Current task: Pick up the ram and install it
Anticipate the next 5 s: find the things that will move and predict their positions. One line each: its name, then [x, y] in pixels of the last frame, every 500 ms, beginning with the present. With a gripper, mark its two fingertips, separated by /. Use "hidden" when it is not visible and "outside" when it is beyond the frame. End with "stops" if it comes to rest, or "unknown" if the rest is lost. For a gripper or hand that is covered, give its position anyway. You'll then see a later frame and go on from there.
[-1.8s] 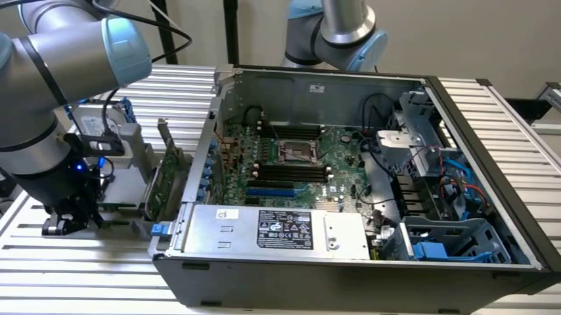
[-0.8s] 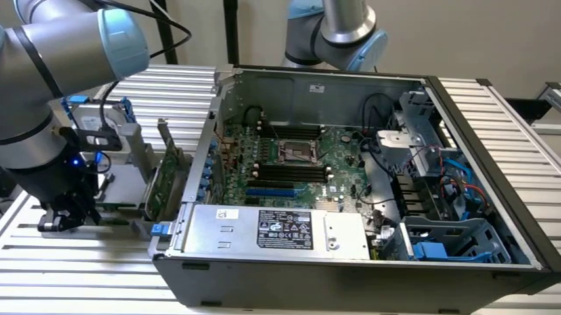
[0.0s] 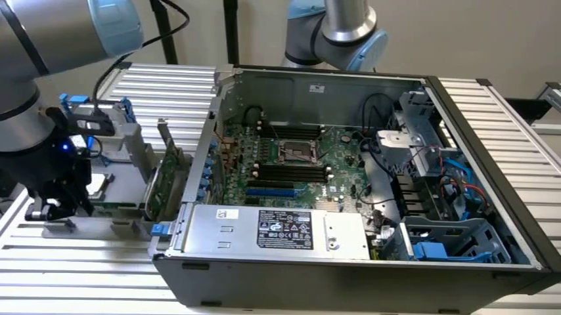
green RAM stick: [77, 214] [72, 206] [69, 197] [68, 187] [76, 178] [84, 167] [94, 156] [109, 151] [125, 146] [140, 141] [157, 138]
gripper: [85, 213]/[85, 213] [79, 205]/[79, 205] [74, 196]/[74, 196] [73, 187]/[73, 187] [79, 177]/[79, 177] [88, 167]/[88, 167] [99, 155]/[99, 155] [111, 143]/[111, 143] [126, 134]/[126, 134] [145, 135]/[145, 135] [163, 135]/[163, 135]

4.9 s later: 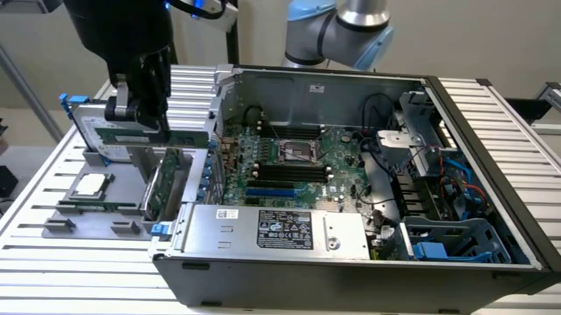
green RAM stick: [153, 137] [173, 139] [193, 140] [213, 142] [233, 143] [248, 144] [262, 145] [273, 144] [278, 140] [284, 136] [289, 131]
gripper: [160, 135]/[160, 135] [178, 136]/[178, 136] [197, 138]/[197, 138] [216, 139]/[216, 139] [234, 141]/[234, 141] [252, 144]/[252, 144] [269, 145]/[269, 145] [284, 145]/[284, 145] [291, 141]/[291, 141] [293, 136]/[293, 136] [295, 132]/[295, 132]

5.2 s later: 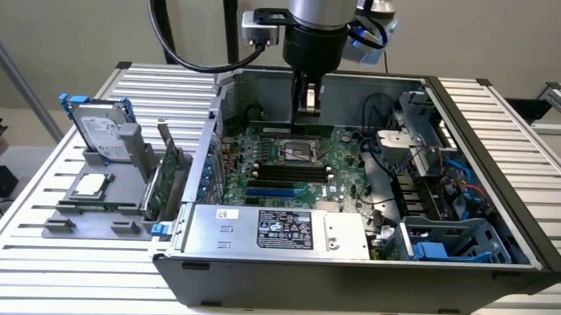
green RAM stick: [291, 129] [293, 129] [295, 128] [297, 128] [299, 127] [299, 130] [298, 134] [298, 138] [297, 141] [297, 145] [296, 149]
gripper: [296, 130]/[296, 130] [298, 127]/[298, 127] [303, 128]/[303, 128] [303, 128]/[303, 128] [303, 128]/[303, 128] [303, 128]/[303, 128] [303, 131]/[303, 131] [302, 135]/[302, 135] [302, 140]/[302, 140] [301, 145]/[301, 145] [300, 150]/[300, 150]

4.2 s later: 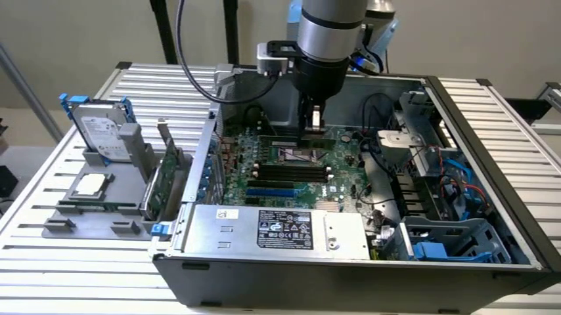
green RAM stick: [297, 143] [297, 146] [296, 150] [295, 154] [295, 158] [294, 160] [294, 162] [293, 164] [293, 166] stops
gripper: [302, 143]/[302, 143] [300, 147]/[300, 147] [300, 151]/[300, 151] [299, 155]/[299, 155] [299, 158]/[299, 158] [298, 162]/[298, 162] [298, 165]/[298, 165] [298, 166]/[298, 166] stops

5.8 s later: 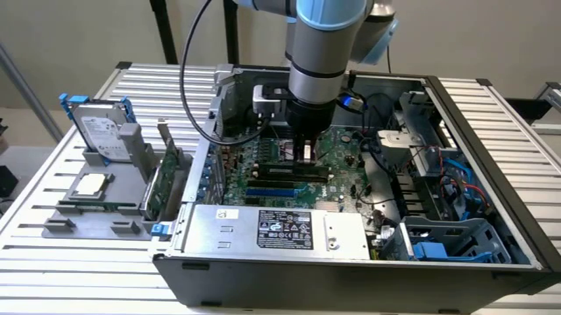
gripper: [297, 171]/[297, 171] [297, 171]/[297, 171] [297, 171]/[297, 171] [297, 172]/[297, 172] [297, 172]/[297, 172] [297, 172]/[297, 172] [297, 173]/[297, 173] [296, 174]/[296, 174] [296, 154]/[299, 187] [297, 149]/[299, 182] [298, 149]/[300, 172]

